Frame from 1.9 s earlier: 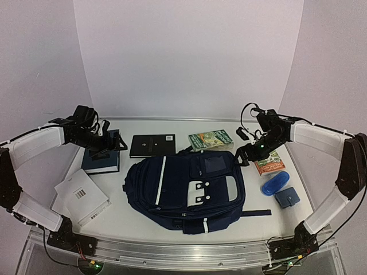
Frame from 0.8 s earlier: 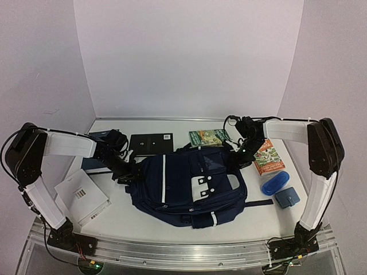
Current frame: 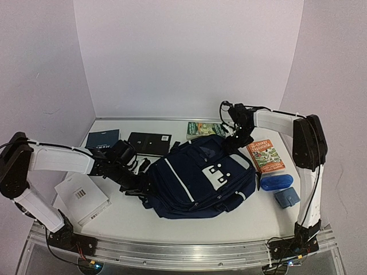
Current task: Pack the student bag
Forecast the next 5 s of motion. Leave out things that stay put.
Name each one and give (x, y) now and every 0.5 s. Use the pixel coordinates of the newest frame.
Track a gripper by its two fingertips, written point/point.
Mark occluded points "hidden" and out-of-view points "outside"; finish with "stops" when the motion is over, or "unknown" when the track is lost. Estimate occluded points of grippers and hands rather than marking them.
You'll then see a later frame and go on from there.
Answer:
navy backpack: (199, 178) (199, 178) (199, 178) (199, 178) (199, 178) (197, 176) (196, 173) (192, 166) (196, 176) (205, 194) (208, 196)
robot's left gripper: (145, 195)/(157, 193) (137, 187)/(153, 183) (127, 186)/(140, 178) (125, 185)/(138, 175) (127, 189)/(139, 179) (127, 189)/(139, 179) (135, 186)/(147, 178) (140, 186)/(142, 185) (132, 176)/(140, 171) (132, 181)/(144, 173) (141, 187)/(149, 181)
robot's right gripper: (226, 154)/(240, 145) (216, 158)/(230, 149) (186, 168)/(199, 157) (159, 182)/(173, 168) (167, 182)/(171, 178) (169, 171)/(169, 171) (171, 155)/(171, 155) (173, 146)/(173, 145) (176, 142)/(176, 142) (198, 192)/(198, 192) (207, 201)/(207, 200)

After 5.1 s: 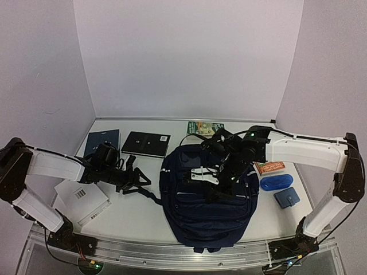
navy backpack: (209, 195) (209, 195) (209, 195) (208, 195) (207, 193) (204, 188) (201, 184) stops
robot's left gripper: (142, 188)/(150, 182) (140, 183)/(149, 176) (124, 180)/(134, 171) (122, 184)/(133, 174) (123, 186)/(134, 177) (132, 180)/(141, 175) (152, 185)/(158, 187) (158, 187)/(162, 190) (156, 189)/(161, 193) (160, 189)/(162, 191) (156, 188)/(157, 188)
robot's right gripper: (207, 201)/(207, 200) (178, 184)/(189, 167) (165, 185)/(182, 173) (169, 186)/(183, 178) (176, 182)/(176, 181) (173, 169)/(174, 169) (172, 167)/(172, 167) (172, 167)/(172, 166) (171, 165)/(172, 164) stops

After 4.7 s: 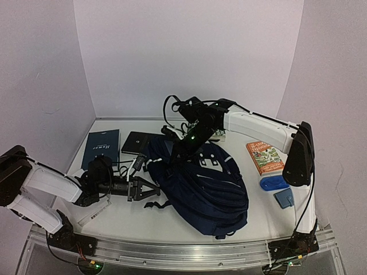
robot's left gripper: (159, 189)/(159, 190) (155, 188)/(156, 190) (153, 192)/(158, 196) (163, 190)/(165, 195) (163, 191)/(164, 192) (157, 190)/(158, 190) (151, 190)/(157, 192) (148, 186)/(156, 193) (152, 183)/(161, 190) (153, 183)/(154, 184) (162, 194)/(163, 195)
robot's right gripper: (171, 165)/(172, 164) (172, 161)/(173, 161) (171, 161)/(172, 161) (171, 161)/(172, 161) (171, 162)/(172, 162) (170, 160)/(170, 160) stops

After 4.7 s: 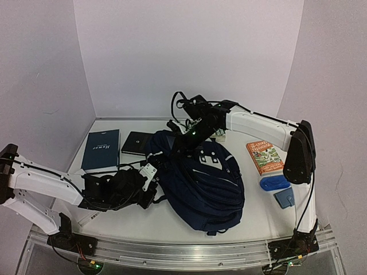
navy backpack: (198, 180) (197, 181) (197, 181) (197, 182) (200, 185) (196, 189) (193, 191) (194, 187) (192, 174) (194, 164) (195, 162)
robot's left gripper: (155, 185)/(156, 186) (168, 201)/(169, 202) (181, 215)/(182, 216) (197, 218)/(200, 223) (173, 202)/(181, 218) (182, 206)/(187, 224) (195, 208)/(195, 229) (196, 215)/(196, 215) (198, 192)/(198, 192) (202, 171)/(202, 172) (207, 168)/(208, 169)
robot's right gripper: (171, 157)/(172, 157) (171, 160)/(171, 160) (170, 160)/(170, 160) (168, 161)/(169, 161) (171, 171)/(172, 171) (167, 179)/(168, 179) (164, 186)/(165, 186) (163, 173)/(174, 169) (223, 127)/(234, 126) (235, 167)/(243, 165) (230, 174)/(236, 169)

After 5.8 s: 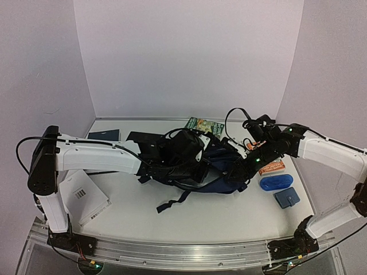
navy backpack: (195, 162) (195, 161) (193, 162) (189, 170) (183, 177) (181, 178) (180, 181) (176, 188) (173, 191) (171, 192) (171, 193)
robot's left gripper: (207, 167)/(207, 168) (206, 167)/(206, 167) (202, 168)/(202, 168) (179, 180)/(180, 180) (196, 189)/(205, 205) (205, 189)/(209, 198) (194, 195)/(194, 196) (181, 185)/(188, 200) (202, 186)/(213, 206) (207, 196)/(208, 197) (190, 193)/(191, 194)
robot's right gripper: (226, 179)/(231, 174) (228, 175)/(229, 174) (234, 171)/(234, 171) (233, 179)/(233, 179) (225, 192)/(225, 192) (224, 194)/(224, 194) (225, 190)/(226, 190) (225, 190)/(225, 190) (223, 192)/(223, 192) (224, 192)/(224, 192) (223, 182)/(224, 182)

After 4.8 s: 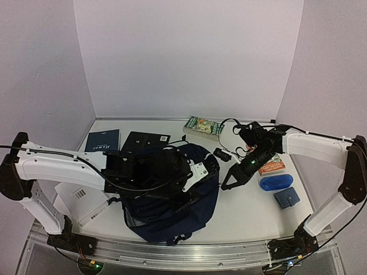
dark blue Humor book: (102, 151) (102, 151) (102, 151) (102, 151) (102, 151) (102, 151) (102, 151) (101, 151) (98, 152) (116, 147) (153, 154)
robot's left gripper: (196, 194)/(196, 195) (186, 189)/(187, 191) (190, 184)/(191, 185) (204, 183)/(211, 194) (156, 141)/(180, 146) (109, 145)/(130, 146) (107, 155)/(121, 157) (109, 154)/(118, 156) (111, 152)/(111, 152) (123, 133)/(124, 133) (170, 143)/(170, 143)
robot's right gripper: (223, 187)/(223, 187) (224, 178)/(224, 178) (224, 172)/(225, 172) (234, 169)/(244, 165) (229, 160)/(243, 156) (220, 160)/(234, 157) stops

